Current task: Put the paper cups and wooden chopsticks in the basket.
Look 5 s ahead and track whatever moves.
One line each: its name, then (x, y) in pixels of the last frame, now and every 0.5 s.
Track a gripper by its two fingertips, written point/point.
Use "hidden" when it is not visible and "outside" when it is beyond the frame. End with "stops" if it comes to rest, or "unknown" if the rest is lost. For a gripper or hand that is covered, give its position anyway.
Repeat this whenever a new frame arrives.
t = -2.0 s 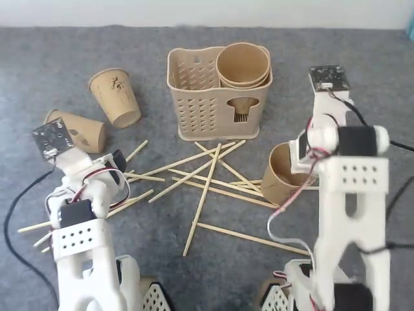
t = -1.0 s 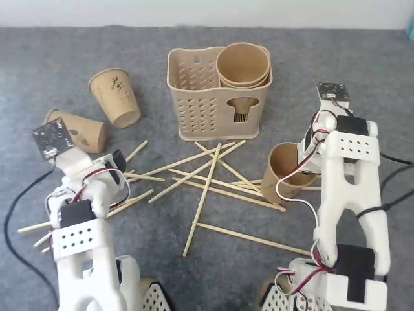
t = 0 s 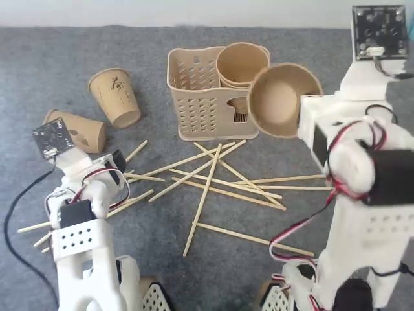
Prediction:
brown paper cup: (285, 101) (268, 73) (252, 44) (249, 51) (246, 59) (243, 66) stops
paper cup with leaf print: (74, 132) (74, 132) (74, 132) (74, 132) (74, 132) (74, 132) (74, 132) (74, 132) (76, 133) (77, 134) (81, 142)
left gripper: (110, 157)/(120, 150) (110, 157)/(120, 150) (110, 157)/(120, 150) (98, 156)/(108, 149) (86, 155)/(96, 147) (74, 154)/(85, 145) (53, 141)/(63, 133) (31, 129)/(41, 121) (43, 118)/(53, 108) (53, 116)/(65, 108) (64, 127)/(79, 121)
right gripper: (312, 110)/(320, 110) (292, 83)/(299, 83) (272, 55)/(279, 56) (287, 85)/(298, 86) (301, 114)/(317, 115) (316, 144)/(336, 145) (309, 168)/(326, 170) (301, 193)/(316, 194) stops

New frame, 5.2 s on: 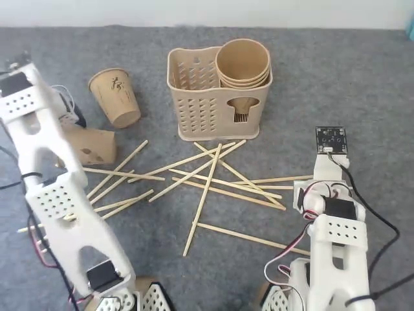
brown paper cup: (243, 66) (243, 66) (243, 66) (243, 66) (243, 66) (243, 66) (243, 66) (238, 62) (242, 74) stops
paper cup with leaf print: (85, 146) (72, 142) (73, 125) (125, 80) (190, 43) (226, 33) (235, 40) (233, 44) (242, 68) stops
wooden chopstick: (110, 172) (108, 192) (107, 200) stops
left gripper: (70, 132)/(85, 126) (56, 119)/(64, 115) (64, 99)/(70, 96) (112, 36)/(121, 30) (193, 18)/(202, 16) (236, 31)/(244, 33) (238, 41)/(247, 45) (216, 29)/(229, 30) (161, 13)/(180, 11) (105, 14)/(123, 10) (91, 36)/(107, 30)

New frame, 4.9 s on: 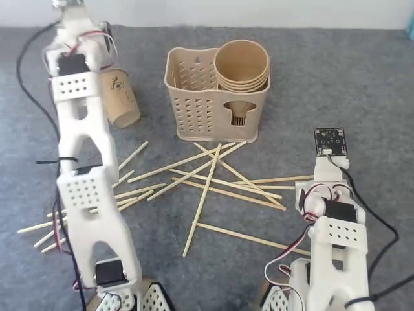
paper cup with calligraphy: (115, 97) (117, 111) (119, 125) (121, 140) (122, 152) (122, 152) (120, 152) (113, 157) (106, 162) (98, 155) (91, 138)
wooden chopstick: (105, 181) (107, 184) (109, 186) (111, 190) (113, 194) stops
left gripper: (91, 31)/(107, 25) (94, 57)/(110, 53) (98, 84)/(113, 81) (102, 103)/(116, 102) (103, 97)/(117, 97) (100, 101)/(116, 102) (103, 112)/(121, 120) (98, 123)/(112, 129) (94, 132)/(104, 136) (88, 136)/(100, 141) (78, 138)/(91, 143)

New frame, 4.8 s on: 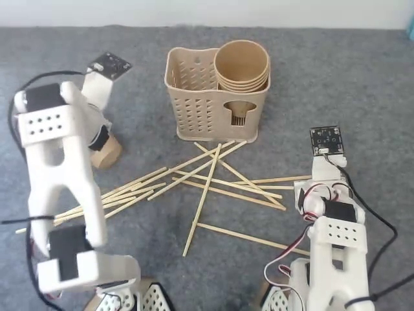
paper cup with calligraphy: (91, 138) (91, 138) (90, 134) (89, 127) (96, 130) (91, 134) (100, 137) (110, 141) (138, 152) (143, 150) (142, 150)
left gripper: (85, 143)/(98, 150) (68, 132)/(81, 134) (61, 121)/(76, 123) (63, 113)/(78, 115) (73, 117)/(89, 121) (43, 98)/(56, 97) (60, 109)/(73, 107) (77, 119)/(89, 117) (123, 138)/(137, 141) (134, 142)/(150, 148) (142, 151)/(157, 158)

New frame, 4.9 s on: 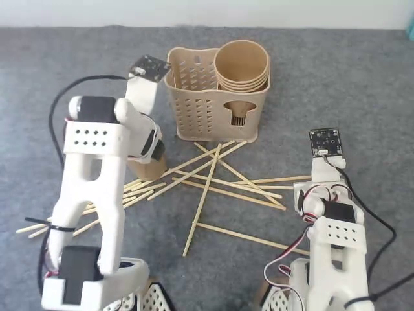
paper cup with calligraphy: (143, 150) (140, 150) (108, 101) (148, 67) (206, 37) (234, 41) (239, 57) stops
left gripper: (141, 151)/(158, 158) (146, 153)/(153, 156) (123, 112)/(130, 114) (167, 80)/(175, 82) (228, 50)/(237, 53) (246, 65)/(254, 69) (238, 66)/(280, 80) (162, 78)/(219, 87) (88, 108)/(148, 107) (87, 177)/(129, 170) (76, 188)/(113, 179)
right gripper: (299, 196)/(314, 197) (299, 196)/(314, 197) (299, 196)/(314, 197) (299, 196)/(314, 197) (299, 196)/(314, 197) (299, 196)/(314, 197) (299, 196)/(314, 197) (301, 196)/(315, 197) (297, 200)/(311, 198) (265, 219)/(277, 211) (227, 243)/(233, 228)

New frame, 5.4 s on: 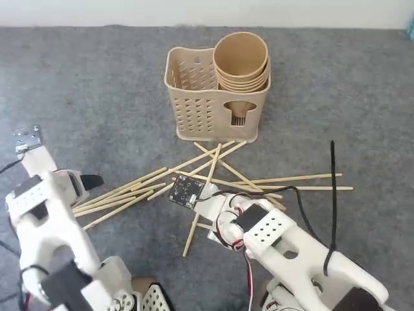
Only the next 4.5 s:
wooden chopstick: (255, 239) hidden hidden hidden hidden hidden (189, 51) hidden hidden hidden
wooden chopstick: (202, 200) (202, 199) (201, 198) (196, 194) (193, 192) (195, 194) stops
left gripper: (66, 193)/(103, 180) (66, 193)/(103, 180) (66, 192)/(103, 179) (66, 192)/(103, 178) (68, 191)/(105, 177) (71, 190)/(108, 176) (73, 189)/(110, 175) (78, 191)/(116, 182) (88, 196)/(128, 197) (95, 193)/(130, 211)
right gripper: (221, 236)/(228, 222) (219, 234)/(224, 224) (217, 232)/(221, 226) (215, 221)/(218, 215) (201, 150)/(206, 145) (181, 56)/(188, 55) (177, 0)/(186, 0) (201, 20)/(213, 16) (256, 113)/(267, 111) (282, 161)/(293, 161)

